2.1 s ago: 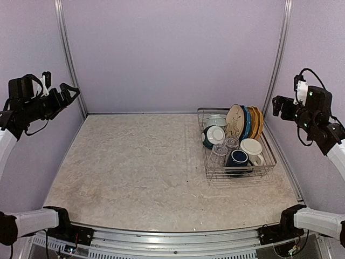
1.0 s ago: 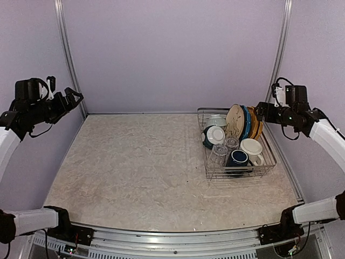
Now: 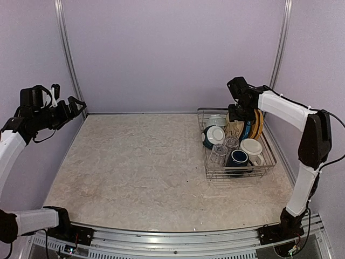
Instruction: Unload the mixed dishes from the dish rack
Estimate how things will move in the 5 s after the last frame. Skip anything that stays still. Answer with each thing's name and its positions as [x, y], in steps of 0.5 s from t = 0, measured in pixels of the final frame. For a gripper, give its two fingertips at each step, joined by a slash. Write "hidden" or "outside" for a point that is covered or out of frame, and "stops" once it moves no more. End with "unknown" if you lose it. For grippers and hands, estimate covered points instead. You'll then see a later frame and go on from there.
cream plate with bird design: [235, 122] [235, 122] [234, 122] [234, 122] [235, 121] [237, 117] [237, 112] [237, 109] [224, 109] [198, 116] [180, 124]
robot's left gripper: [71, 116]/[85, 105] [71, 118]/[84, 108] [71, 119]/[83, 108] [71, 119]/[83, 108] [71, 121]/[82, 109] [72, 121]/[83, 109] [73, 123]/[84, 110] [77, 126]/[87, 113] [118, 128]/[125, 113] [151, 132]/[156, 115] [155, 134]/[158, 122]
robot's right gripper: [233, 118]/[245, 117] [236, 119]/[245, 118] [239, 120]/[244, 119] [238, 118]/[241, 118] [239, 115]/[242, 115] [242, 110]/[245, 110] [244, 106]/[246, 106] [244, 102]/[246, 102] [239, 100]/[241, 101] [207, 115]/[208, 116] [191, 120]/[192, 121]

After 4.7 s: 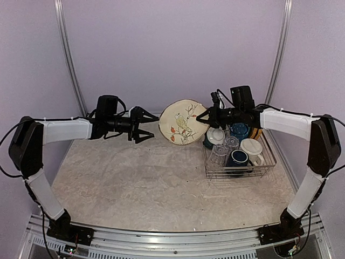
cream plate with bird design: [184, 122] [175, 126] [174, 126] [169, 124] [146, 125] [122, 126] [114, 133] stops
robot's left gripper: [154, 135]/[158, 119] [156, 133]/[158, 125] [157, 132]/[158, 129] [153, 130]/[153, 130] [142, 135]/[142, 134] [107, 134]/[107, 133] [101, 140]/[102, 139] [103, 139]/[103, 138] [102, 143]/[104, 134] [98, 149]/[103, 135] [99, 139]/[108, 125]
robot's right gripper: [197, 119]/[198, 120] [188, 123]/[189, 124] [186, 124]/[187, 125] [181, 118]/[187, 125] [182, 118]/[194, 126] [199, 115]/[218, 117] [209, 114]/[229, 112] [212, 114]/[232, 112] [216, 115]/[236, 113] [234, 114]/[253, 115] [241, 121]/[256, 121]

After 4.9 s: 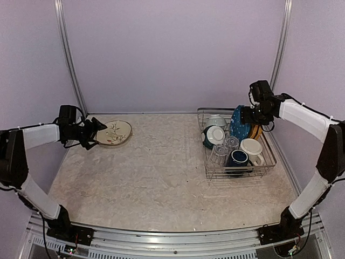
blue polka-dot plate: [241, 124] [241, 124] [240, 124] [240, 124] [240, 123] [244, 117] [245, 110] [229, 108] [206, 115] [188, 119] [186, 118]
robot's left gripper: [98, 141]/[106, 127] [109, 119]/[121, 108] [115, 119]/[128, 110] [114, 120]/[128, 111] [115, 121]/[128, 112] [117, 122]/[130, 112] [119, 125]/[131, 113] [131, 124]/[139, 110] [152, 124]/[158, 109] [165, 131]/[171, 118] [168, 129]/[172, 119]
robot's right gripper: [241, 119]/[257, 120] [241, 120]/[253, 120] [242, 122]/[250, 122] [243, 121]/[247, 121] [243, 121]/[247, 121] [247, 115]/[251, 115] [252, 106]/[256, 106] [239, 102]/[242, 103] [215, 114]/[217, 116] [199, 118]/[201, 120] [196, 118]/[197, 120]

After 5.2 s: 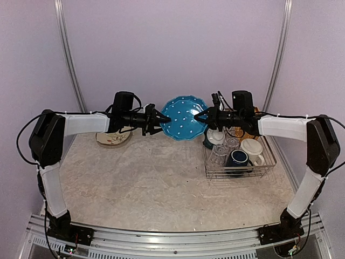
blue polka-dot plate: [184, 118] [184, 121] [171, 124] [142, 123] [125, 127] [114, 130] stops
robot's left gripper: [168, 127]/[170, 121] [167, 130]/[168, 128] [159, 132]/[160, 129] [125, 130]/[126, 128] [104, 133]/[105, 130] [102, 136]/[103, 134] [102, 138]/[103, 136] [100, 141]/[104, 134] [95, 141]/[102, 130] [95, 131]/[109, 122] [96, 118]/[113, 112]
robot's right gripper: [194, 117]/[196, 120] [194, 120]/[196, 123] [189, 115]/[197, 124] [197, 111]/[210, 117] [215, 108]/[233, 112] [228, 109]/[247, 112] [231, 110]/[251, 112] [235, 100]/[256, 103] [239, 105]/[260, 106] [249, 118]/[268, 118] [251, 113]/[262, 113]

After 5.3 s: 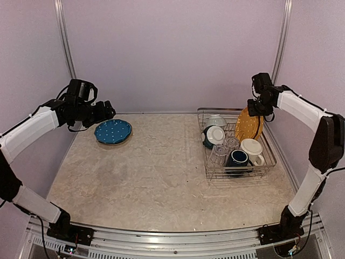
yellow polka-dot plate: [247, 125] [247, 125] [246, 125] [244, 125] [245, 124] [249, 120] [248, 110] [239, 103] [208, 112] [190, 118] [179, 120]
robot's left gripper: [98, 119]/[115, 113] [99, 119]/[115, 113] [100, 119]/[116, 113] [100, 120]/[117, 114] [101, 120]/[117, 114] [103, 122]/[119, 115] [106, 121]/[121, 115] [117, 120]/[131, 110] [140, 124]/[151, 111] [155, 133]/[163, 119] [162, 132]/[166, 120]
robot's right gripper: [251, 112]/[260, 112] [250, 117]/[258, 116] [247, 116]/[255, 115] [245, 118]/[250, 118] [247, 118]/[251, 118] [250, 114]/[254, 114] [254, 106]/[258, 106] [248, 94]/[251, 94] [218, 107]/[220, 108] [196, 113]/[198, 114] [188, 116]/[190, 117]

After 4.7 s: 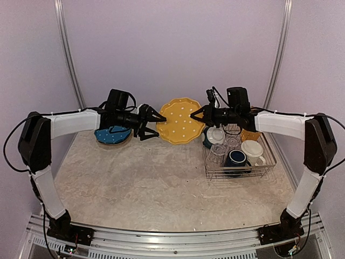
yellow polka-dot plate: [181, 121] [177, 119] [177, 120] [166, 128] [132, 125] [114, 129] stops
robot's left gripper: [159, 134]/[166, 120] [162, 129]/[165, 122] [162, 127]/[163, 124] [150, 135]/[152, 132] [115, 130]/[117, 126] [101, 135]/[103, 131] [99, 133]/[101, 130] [97, 136]/[102, 128] [92, 137]/[100, 127] [101, 130]/[112, 119] [113, 128]/[126, 120]
robot's right gripper: [191, 116]/[193, 117] [188, 115]/[189, 116] [188, 116]/[191, 119] [186, 107]/[197, 112] [205, 108]/[222, 108] [223, 108]/[243, 105] [230, 108]/[251, 105] [235, 106]/[257, 104] [246, 107]/[267, 106] [257, 114]/[273, 115] [256, 119]/[264, 120]

